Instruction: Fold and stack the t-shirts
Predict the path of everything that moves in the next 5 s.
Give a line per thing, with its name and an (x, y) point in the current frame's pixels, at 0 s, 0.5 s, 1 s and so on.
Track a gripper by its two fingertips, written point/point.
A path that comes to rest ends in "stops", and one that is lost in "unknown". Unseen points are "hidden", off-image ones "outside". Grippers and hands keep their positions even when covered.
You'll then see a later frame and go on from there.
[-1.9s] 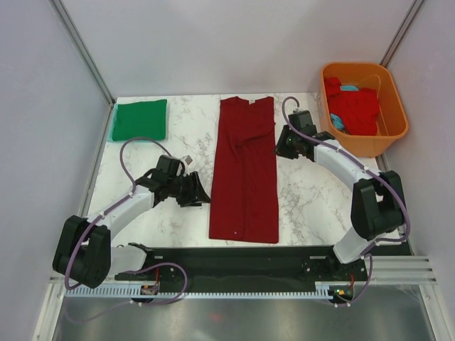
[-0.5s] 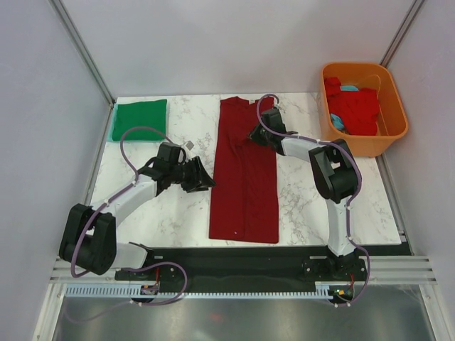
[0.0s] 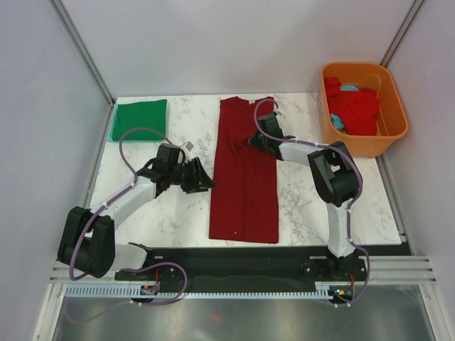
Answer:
robot's right gripper: (250, 141)/(250, 141) (252, 140)/(252, 140) (250, 137)/(250, 137) (249, 136)/(250, 137) (252, 142)/(252, 142) (250, 140)/(250, 140) (248, 137)/(249, 138) (249, 138)/(249, 138) (250, 138)/(250, 138) (249, 134)/(249, 134) (248, 130)/(249, 130)

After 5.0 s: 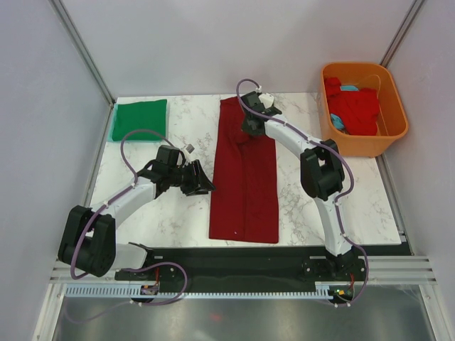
robot's left gripper: (208, 191)/(215, 188) (208, 191)/(215, 188) (213, 180)/(220, 177) (242, 155)/(246, 153) (247, 151)/(253, 146) (248, 147)/(253, 143) (246, 146)/(251, 141) (245, 141)/(250, 136) (245, 138)/(248, 134) (243, 133)/(247, 129) (237, 138)/(241, 133)
robot's right gripper: (248, 130)/(249, 131) (258, 139)/(260, 140) (273, 131)/(276, 132) (275, 121)/(277, 122) (272, 125)/(275, 126) (272, 127)/(272, 127) (270, 126)/(270, 126) (268, 115)/(268, 115) (268, 106)/(268, 106) (268, 103)/(268, 103) (272, 109)/(275, 109)

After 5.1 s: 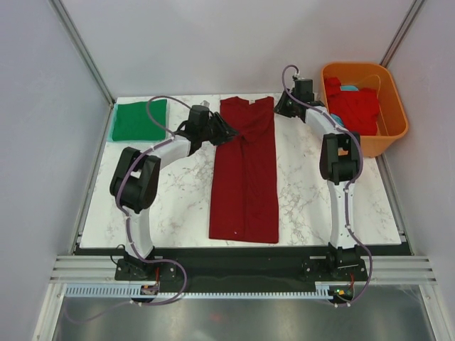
robot's left gripper: (233, 138)/(238, 133) (222, 170)/(227, 166) (219, 173)/(225, 169) stops
robot's right gripper: (274, 111)/(277, 112) (257, 130)/(260, 132) (256, 140)/(259, 143) (253, 138)/(256, 141) (252, 136)/(255, 139) (252, 137)/(255, 141) (251, 137)/(254, 140) stops

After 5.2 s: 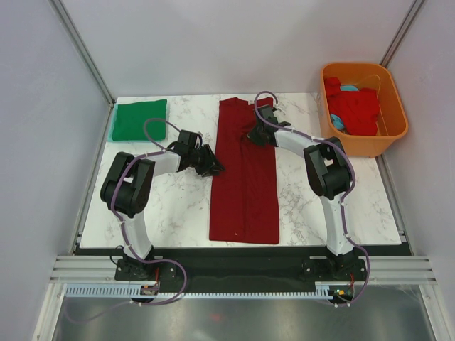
robot's left gripper: (219, 173)/(224, 169) (219, 173)/(224, 169) (219, 173)/(224, 169) (219, 173)/(224, 169) (219, 173)/(224, 169) (212, 177)/(220, 172) (203, 218)/(213, 215) (206, 231)/(215, 229) (208, 234)/(213, 233) (211, 235)/(211, 235) (210, 238)/(210, 238)
robot's right gripper: (251, 139)/(251, 139) (253, 140)/(253, 140) (253, 142)/(253, 142) (252, 145)/(252, 145) (253, 148)/(253, 148) (257, 141)/(263, 142) (272, 188)/(281, 190) (272, 228)/(282, 230) (270, 234)/(278, 236) (275, 237)/(275, 237) (277, 234)/(277, 234)

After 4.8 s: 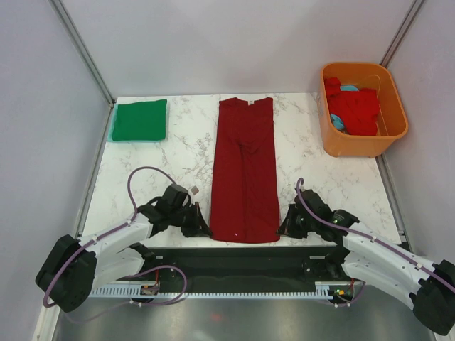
dark red t-shirt: (245, 173) (244, 171) (244, 160) (245, 148) (245, 143) stops
robot's left gripper: (212, 234)/(212, 234) (212, 235)/(212, 235) (219, 199)/(219, 199) (218, 158)/(218, 158) (220, 143)/(220, 143) (216, 135)/(219, 132) (223, 147)/(225, 146) (227, 148)/(228, 147) (211, 132)/(214, 130) (205, 161)/(212, 156) (206, 184)/(214, 179)
robot's right gripper: (277, 234)/(277, 234) (277, 230)/(277, 230) (271, 194)/(271, 194) (271, 152)/(271, 152) (273, 144)/(273, 144) (273, 134)/(278, 135) (271, 143)/(271, 143) (267, 142)/(267, 142) (272, 121)/(273, 121) (272, 161)/(280, 161) (272, 179)/(279, 180)

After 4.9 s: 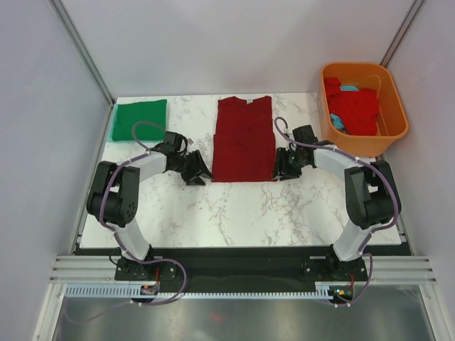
dark red t-shirt: (245, 141) (245, 141) (245, 146) (254, 166) (255, 166) (255, 166) (255, 166) (255, 167) (255, 167) (255, 160) (255, 150)
robot's left gripper: (205, 183)/(213, 178) (212, 184)/(216, 181) (212, 189)/(212, 189) (212, 209)/(216, 207) (215, 217)/(224, 211) (222, 215)/(229, 211) (226, 212)/(229, 210) (224, 208)/(224, 208) (224, 208)/(224, 208) (230, 189)/(230, 189) (229, 131)/(229, 131)
robot's right gripper: (272, 178)/(280, 179) (276, 182)/(276, 182) (280, 189)/(280, 189) (290, 209)/(290, 209) (287, 206)/(296, 212) (289, 209)/(296, 215) (290, 207)/(294, 211) (295, 209)/(295, 209) (298, 203)/(298, 203) (297, 187)/(297, 187) (287, 131)/(287, 131)

